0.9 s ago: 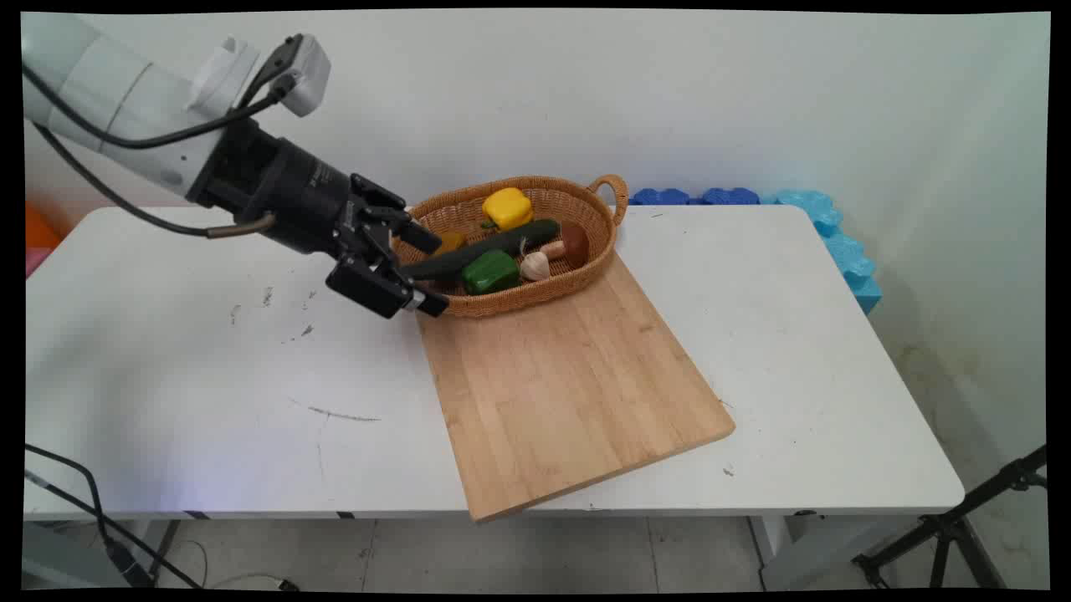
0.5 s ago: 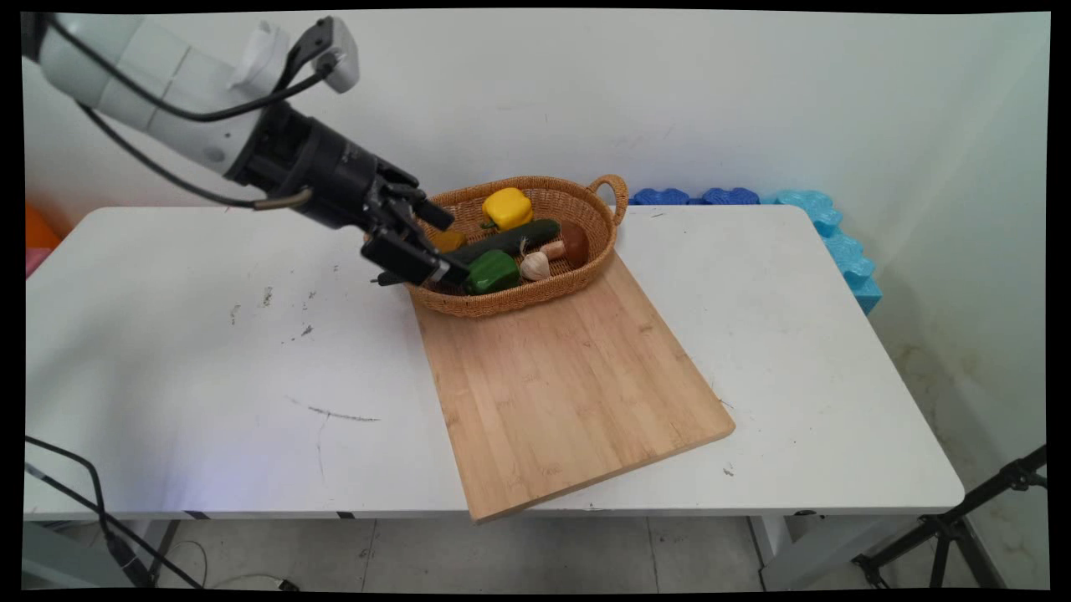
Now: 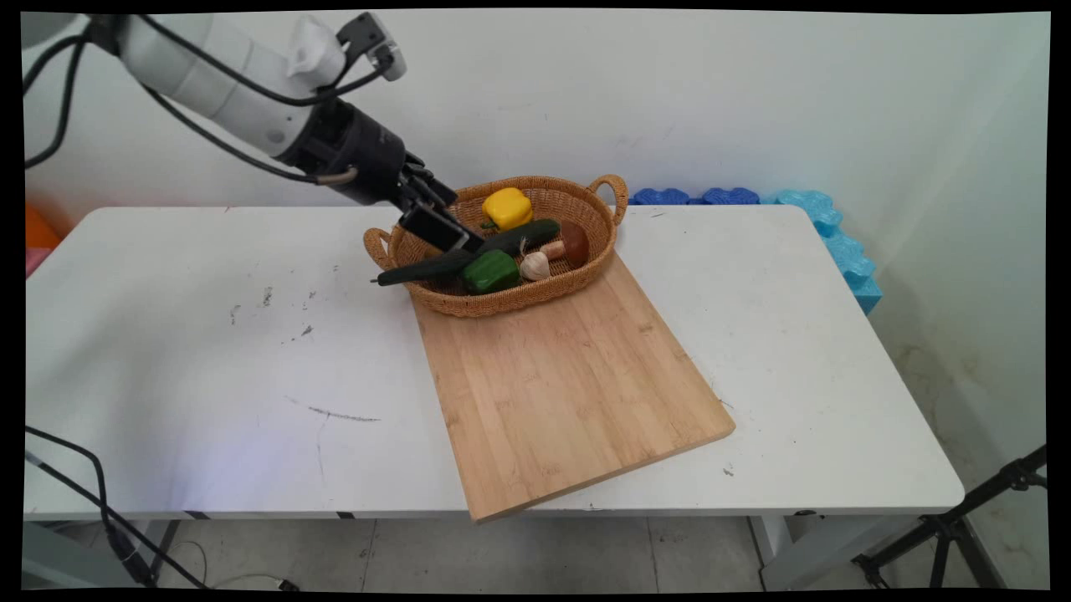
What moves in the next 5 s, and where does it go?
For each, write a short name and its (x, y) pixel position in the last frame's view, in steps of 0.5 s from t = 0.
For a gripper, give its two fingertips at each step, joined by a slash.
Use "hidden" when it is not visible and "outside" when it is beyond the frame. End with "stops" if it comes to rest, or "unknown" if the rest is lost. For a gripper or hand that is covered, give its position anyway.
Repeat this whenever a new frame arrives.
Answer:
long dark green cucumber: (470, 254) (470, 254) (470, 254) (470, 254) (470, 254) (471, 255) (476, 248) (486, 219) (505, 204) (525, 280) (536, 357)
black two-finger gripper: (477, 246)/(457, 204) (477, 243)/(462, 218) (465, 250)/(454, 232) (459, 269)/(447, 245) (461, 284)/(448, 254) (461, 288)/(450, 260) (457, 268)/(451, 253) (459, 238)/(452, 222) (467, 228)/(462, 211) (478, 309)/(475, 289) (491, 389)/(492, 368)

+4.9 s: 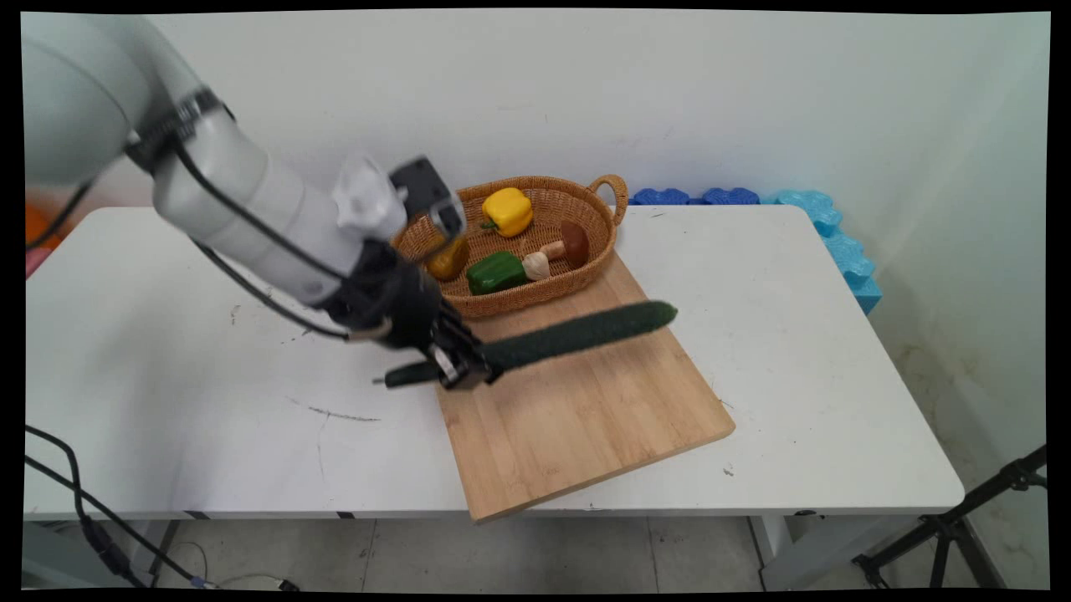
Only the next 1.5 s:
long dark green cucumber: (532, 346) (548, 386) (559, 403) (559, 409)
black two-finger gripper: (485, 376)/(487, 356) (505, 421)/(504, 397) (520, 438)/(515, 413) (537, 456)/(514, 407)

